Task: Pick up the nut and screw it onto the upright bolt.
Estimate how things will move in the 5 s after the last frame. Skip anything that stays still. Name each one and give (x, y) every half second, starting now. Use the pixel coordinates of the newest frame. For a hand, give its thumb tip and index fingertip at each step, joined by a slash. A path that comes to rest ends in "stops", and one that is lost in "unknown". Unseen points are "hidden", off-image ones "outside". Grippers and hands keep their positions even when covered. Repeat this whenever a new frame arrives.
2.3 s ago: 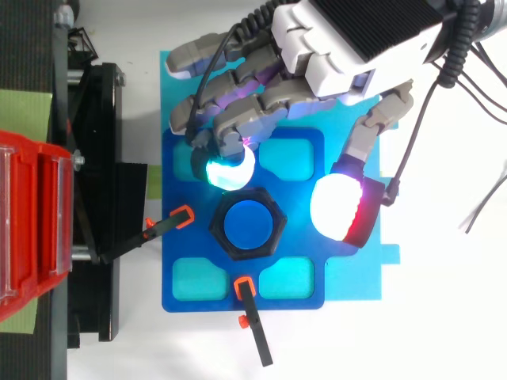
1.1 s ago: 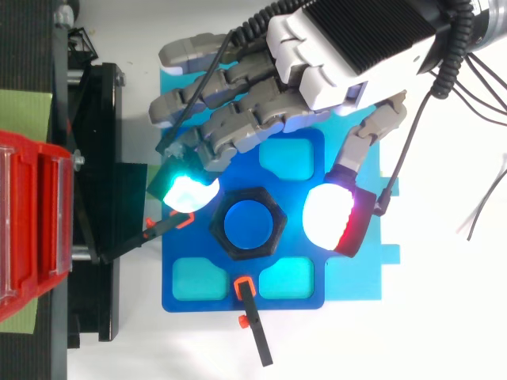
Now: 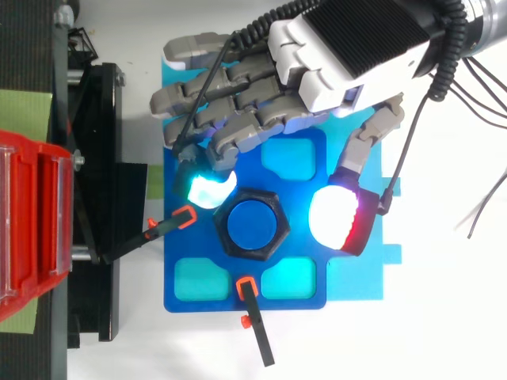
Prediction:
five-fingered robot hand: (330, 223)/(212, 191) (335, 217)/(221, 183) (340, 214)/(221, 174) (343, 216)/(201, 180) (329, 230)/(194, 193) (316, 245)/(187, 206) (314, 248)/(194, 208) (314, 245)/(199, 202) (312, 241)/(203, 198) (309, 237)/(207, 193) (310, 242)/(205, 193)

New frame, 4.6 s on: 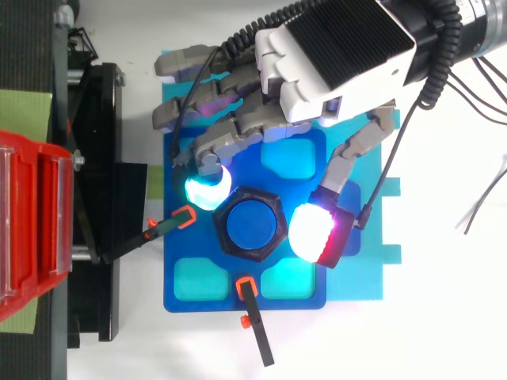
five-fingered robot hand: (308, 237)/(208, 192) (311, 243)/(204, 193) (385, 216)/(218, 152) (450, 168)/(255, 80) outside outside outside outside outside outside outside

